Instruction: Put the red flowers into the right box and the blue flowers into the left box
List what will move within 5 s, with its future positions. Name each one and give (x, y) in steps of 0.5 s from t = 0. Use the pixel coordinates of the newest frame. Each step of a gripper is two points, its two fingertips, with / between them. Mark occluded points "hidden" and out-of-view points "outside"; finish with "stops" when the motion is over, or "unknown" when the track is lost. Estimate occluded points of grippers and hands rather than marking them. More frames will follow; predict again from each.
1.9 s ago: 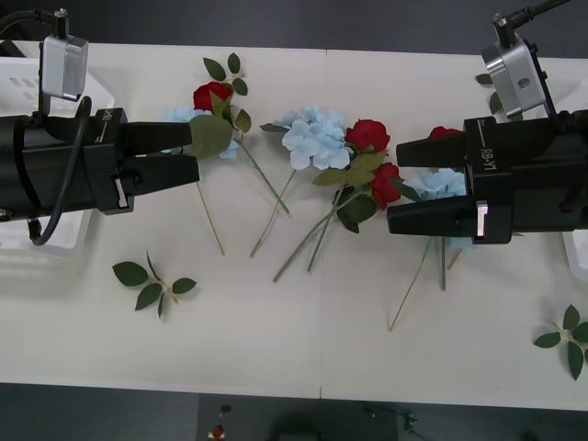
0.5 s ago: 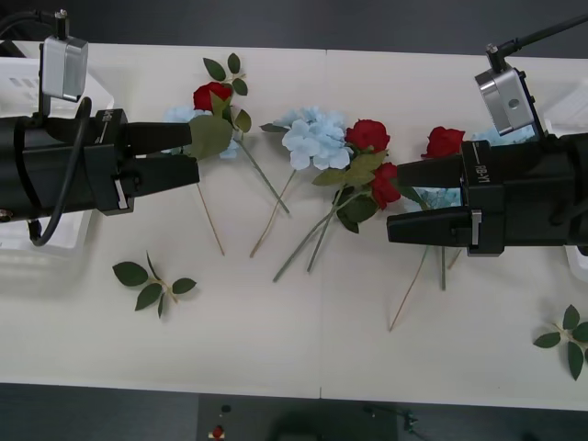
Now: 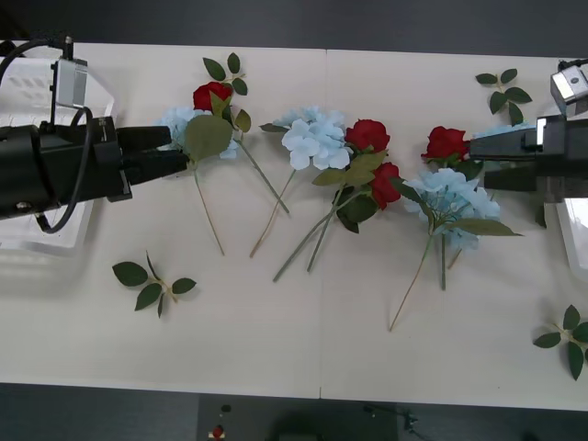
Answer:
blue hydrangea flower: (199, 156) (199, 156) (199, 156) (199, 156) (199, 156) (198, 157) (195, 127) (65, 39) hidden hidden (40, 147)
blue hydrangea flower: (507, 173) (507, 173) (507, 173) (505, 171) (500, 167) (498, 165) (498, 164) (497, 163) (492, 132) (502, 102) (480, 85)
blue hydrangea flower: (445, 226) (445, 226) (445, 226) (445, 226) (445, 226) (445, 226) (445, 226) (445, 226) (432, 218) (436, 210) (441, 205)
red rose: (234, 131) (234, 131) (234, 131) (234, 131) (234, 131) (234, 131) (245, 128) (252, 127) stops
robot's left gripper: (181, 157)/(169, 135) (185, 141)/(160, 132) (200, 155)/(163, 148) (207, 171)/(165, 175) (217, 170)/(172, 170) (205, 183)/(180, 183) (196, 168)/(195, 168) (73, 36)/(72, 36) outside outside (158, 111)/(109, 97)
robot's right gripper: (473, 149)/(485, 179) (528, 138)/(554, 188) (529, 153)/(563, 192) (496, 168)/(533, 197) (483, 170)/(518, 199) (480, 177)/(517, 203) (485, 187)/(504, 194) (491, 187)/(491, 187) (477, 166)/(477, 166) (505, 102)/(505, 102) (475, 118)/(475, 118)

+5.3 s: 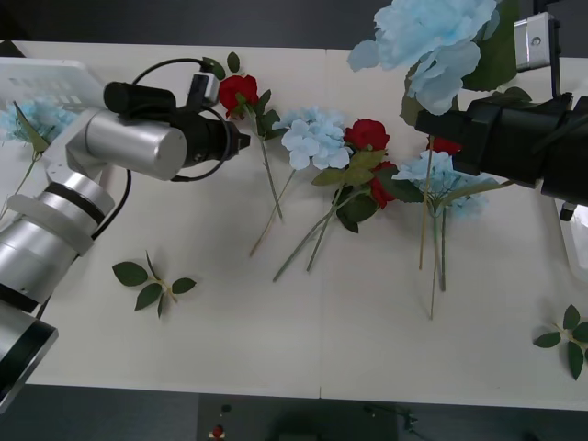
blue hydrangea flower: (435, 85) (416, 87) (394, 96) (365, 102) (356, 104) (356, 102) (354, 101) (248, 72) (72, 24) hidden hidden
robot's left gripper: (246, 138)/(205, 132) (288, 141)/(248, 131) (198, 139)/(165, 127) (241, 217)/(240, 197) (316, 227)/(327, 209) (362, 215)/(366, 196) (385, 200)/(385, 198) (379, 190)/(379, 190) (182, 81)/(182, 81) outside outside
robot's right gripper: (420, 116)/(420, 116) (390, 130)/(390, 130) (380, 123)/(380, 123) (334, 139)/(334, 139) (329, 137)/(329, 137) (329, 138)/(329, 137) (329, 135)/(329, 135) (329, 141)/(332, 127) (326, 151)/(334, 120) (357, 127)/(366, 120) (436, 106)/(470, 141)

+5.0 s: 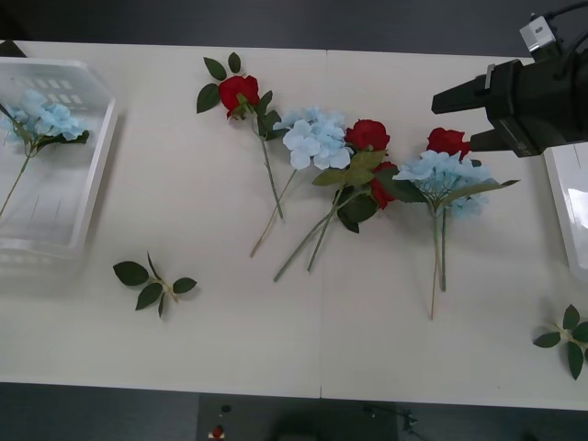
blue hydrangea flower: (441, 205) (441, 205) (440, 205) (431, 212) (429, 215) (428, 216) (428, 217) (444, 203) (465, 186) (477, 176) (477, 176)
red rose: (254, 127) (254, 127) (254, 127) (254, 127) (254, 127) (254, 127) (254, 127) (229, 143) (198, 163) (179, 178) (177, 184)
red rose: (448, 187) (448, 187) (448, 187) (446, 188) (447, 189) (448, 189) (449, 190) (473, 175) (503, 155) (521, 143) hidden
robot's left gripper: outside outside (160, 97)/(122, 88) (250, 140)/(207, 144) (274, 147)/(229, 146) (277, 152)/(237, 149) (279, 176)/(247, 170) (268, 177)/(267, 177) (209, 197)/(208, 197) (171, 235)/(158, 231) (200, 193)/(154, 184)
robot's right gripper: (436, 106)/(470, 141) (451, 127)/(494, 153) (457, 149)/(501, 171) (421, 168)/(463, 186) (425, 175)/(467, 191) (429, 179)/(456, 189) (442, 184)/(443, 184) (472, 155)/(473, 155) (522, 135)/(523, 135) (543, 131)/(544, 131) outside

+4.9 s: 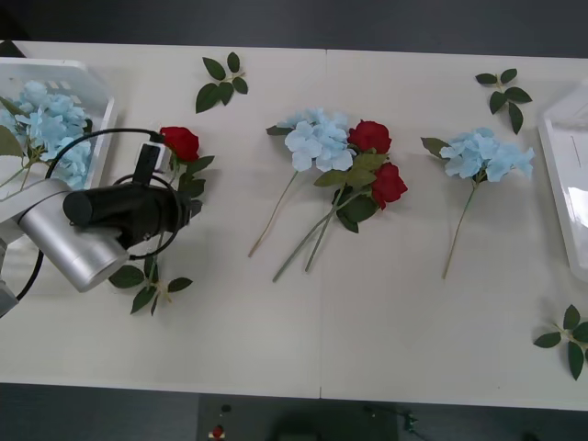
red rose: (177, 184) (178, 184) (181, 185) (177, 168) (130, 138) (159, 111) (253, 87) (299, 47) (328, 56) (351, 74) (352, 75)
red rose: hidden hidden (586, 133) (583, 152) hidden hidden (583, 152) stops
robot's left gripper: (198, 204)/(153, 194) (212, 187)/(168, 180) (199, 190)/(185, 187) (203, 163)/(202, 163) (110, 130)/(110, 130) (215, 134)/(214, 134) (286, 87)/(286, 87) (316, 23)/(316, 23) (365, 55)/(365, 55) (373, 61)/(373, 61) (375, 63)/(375, 63)
robot's right gripper: outside outside outside outside (546, 144)/outside (510, 160)/(544, 176) (483, 167)/(507, 164) (460, 233)/(455, 188) (403, 233)/(411, 184) (357, 233)/(371, 193) (336, 203)/(351, 172)

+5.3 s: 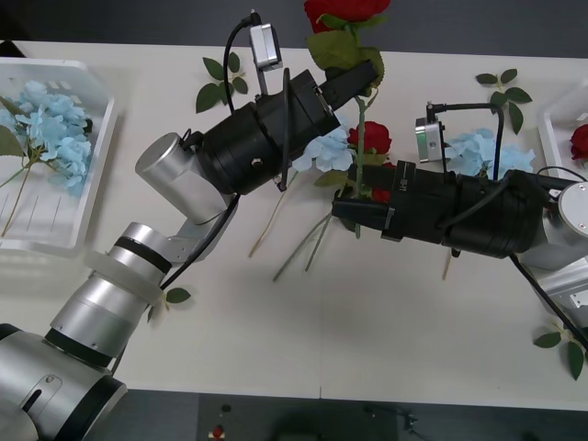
robot's left gripper: (375, 63)/(375, 64) (374, 63)/(374, 64) (375, 60)/(372, 65) (314, 78)/(320, 81) (210, 138)/(210, 128) (256, 140)/(230, 124) (312, 184)/(283, 165) (309, 190)/(292, 178) (297, 186)/(296, 186) (275, 114)/(275, 114) outside
robot's right gripper: (333, 201)/(347, 171) (327, 189)/(330, 184) (329, 187)/(329, 186) (329, 187)/(329, 186) (492, 160)/(492, 160) outside outside outside (460, 184)/(498, 195) (430, 176)/(471, 187) (435, 181)/(479, 190)

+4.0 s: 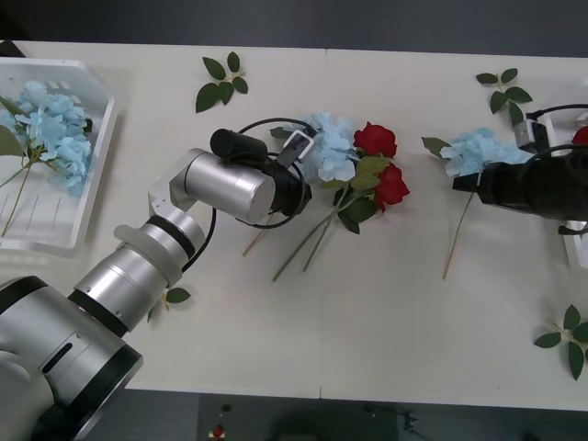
blue hydrangea flower: (309, 166) hidden hidden hidden (9, 127) hidden (5, 147) stops
blue hydrangea flower: (477, 176) (477, 175) (478, 174) (479, 174) (478, 174) (475, 175) (470, 163) (447, 124) (424, 103) (407, 103) (391, 103)
robot's left gripper: (297, 186)/(296, 186) (275, 114)/(275, 114) outside outside outside (145, 112)/(109, 94) (256, 171)/(227, 158) (314, 224)/(288, 203) (294, 190)/(269, 174) (209, 193)/(197, 170) (269, 183)/(269, 161)
robot's right gripper: (460, 184)/(498, 195) (430, 176)/(471, 187) (435, 181)/(479, 190) (443, 189)/(488, 198) (437, 197)/(482, 206) (454, 202)/(472, 205) (460, 203)/(461, 203) (444, 151)/(444, 151) (420, 138)/(420, 138) (402, 143)/(402, 143) (374, 151)/(374, 151)

